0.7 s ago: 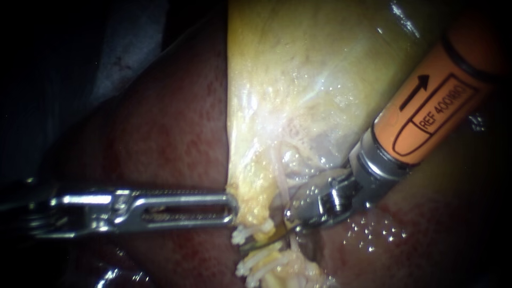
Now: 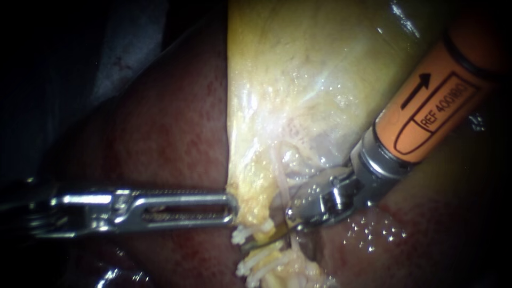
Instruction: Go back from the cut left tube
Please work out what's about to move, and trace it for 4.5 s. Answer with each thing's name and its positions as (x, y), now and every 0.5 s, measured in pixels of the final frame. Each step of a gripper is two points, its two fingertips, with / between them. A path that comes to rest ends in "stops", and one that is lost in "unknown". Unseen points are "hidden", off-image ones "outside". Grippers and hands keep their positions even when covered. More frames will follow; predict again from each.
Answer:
yellowish gallbladder with clipped duct: (328, 96) (328, 96) (328, 96) (328, 96) (328, 96) (328, 96) (328, 96) (334, 93) (340, 89) (342, 86)
left gripper: (235, 206)/(235, 212) (235, 206)/(235, 211) (235, 206)/(235, 211) (236, 205)/(236, 211) (236, 205)/(236, 210) (237, 204)/(237, 210) (238, 204)/(238, 210) (248, 198)/(248, 204) (260, 181)/(260, 187) (262, 172)/(262, 177)
right gripper (scissors): (242, 249)/(243, 252) (244, 234)/(248, 266) (247, 227)/(254, 271) (267, 211)/(277, 256) (297, 186)/(312, 232) (328, 160)/(347, 209) (348, 142)/(370, 192) (355, 139)/(379, 190) (358, 139)/(382, 191) (360, 139)/(384, 192)

